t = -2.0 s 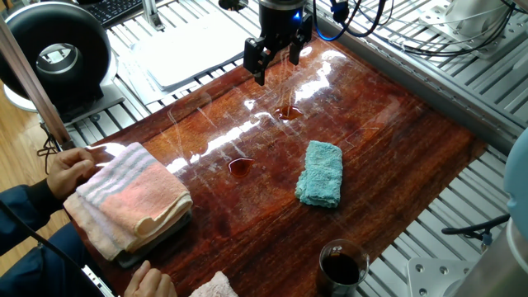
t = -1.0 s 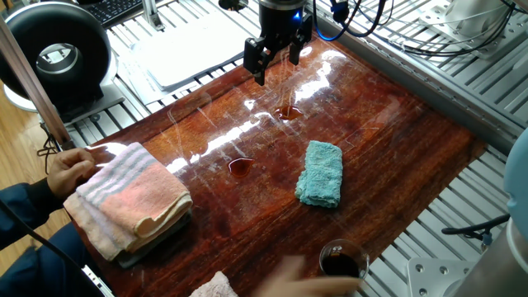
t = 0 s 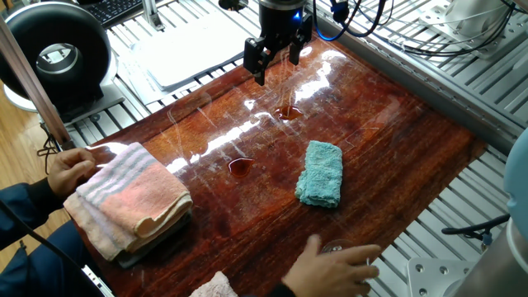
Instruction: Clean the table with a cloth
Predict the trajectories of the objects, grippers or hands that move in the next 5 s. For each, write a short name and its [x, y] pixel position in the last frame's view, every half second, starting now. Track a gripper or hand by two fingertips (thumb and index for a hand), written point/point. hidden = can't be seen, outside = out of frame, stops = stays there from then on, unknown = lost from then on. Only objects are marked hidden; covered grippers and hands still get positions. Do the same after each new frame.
hand on the right: [315, 236]/[380, 249] [309, 243]/[374, 248] [307, 239]/[368, 239] [308, 234]/[366, 233] outside outside [151, 264]/[161, 269] stops
gripper: [261, 83]/[293, 65] [281, 87]/[281, 86] [284, 93]/[285, 93] [291, 99]/[292, 98] [302, 112]/[302, 112] [318, 116]/[318, 116] [316, 120]/[317, 120] [317, 149]/[330, 130] [317, 169]/[327, 142] [316, 180]/[324, 152] [314, 185]/[321, 157]

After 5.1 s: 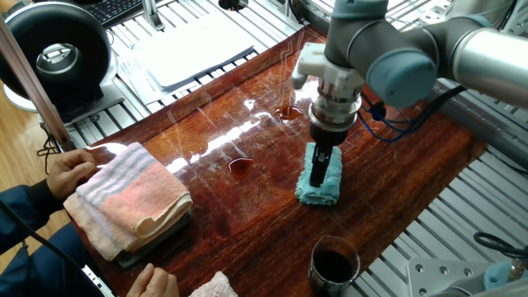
teal cloth: [320, 174] [320, 172] [316, 161] [309, 146] [280, 143] [241, 158] [218, 174] [224, 172] [220, 186] [229, 168] [237, 158]
gripper: [314, 185]/[320, 158] [319, 169]/[321, 157] [319, 155]/[320, 155] [308, 145]/[308, 145] [277, 137]/[277, 137] [237, 155]/[237, 155] [216, 169]/[216, 169] [224, 166]/[224, 166] [220, 180]/[220, 180] [229, 168]/[229, 168] [238, 155]/[238, 154]

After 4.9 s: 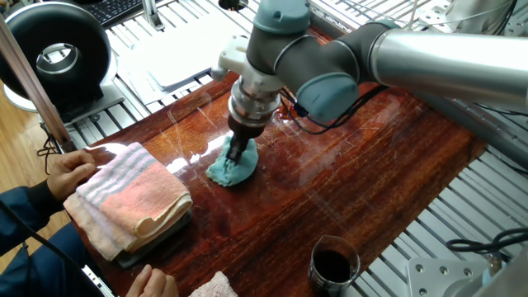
teal cloth: [233, 162] [252, 142] [272, 126] [290, 119] [296, 119] [305, 126] [313, 131] [317, 129] [312, 124] [303, 120] [299, 115]
gripper: [237, 156]/[237, 156] [251, 140]/[251, 140] [271, 124]/[271, 123] [288, 116]/[288, 116] [295, 117]/[295, 117] [301, 123]/[301, 123] [317, 131]/[317, 131] [319, 129]/[319, 129] [303, 121]/[303, 120] [290, 120]/[290, 119] [296, 113]/[296, 113]

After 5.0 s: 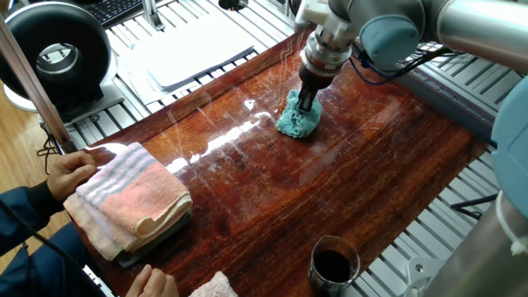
teal cloth: [299, 115] [295, 115] [290, 122] [290, 145] [295, 144] [294, 119] [284, 112] [274, 116] [272, 135] [279, 137] [291, 121]
gripper: [296, 113]/[297, 113] [292, 113]/[292, 113] [282, 128]/[283, 128] [287, 143]/[287, 143] [292, 144]/[292, 144] [289, 115]/[289, 114] [280, 102]/[280, 102] [270, 115]/[270, 115] [267, 137]/[267, 136] [281, 132]/[281, 132] [296, 109]/[296, 109]

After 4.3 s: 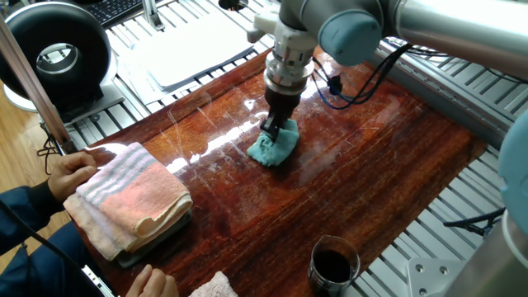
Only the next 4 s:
teal cloth: [275, 143] [286, 127] [297, 112] [309, 97] [295, 120] [281, 144] [271, 163] stops
gripper: [272, 140]/[272, 139] [291, 120]/[291, 120] [302, 95]/[302, 94] [304, 96]/[304, 96] [290, 121]/[290, 121] [266, 151]/[272, 146] [267, 154]/[278, 145] [297, 135]/[297, 135] [315, 127]/[316, 127]

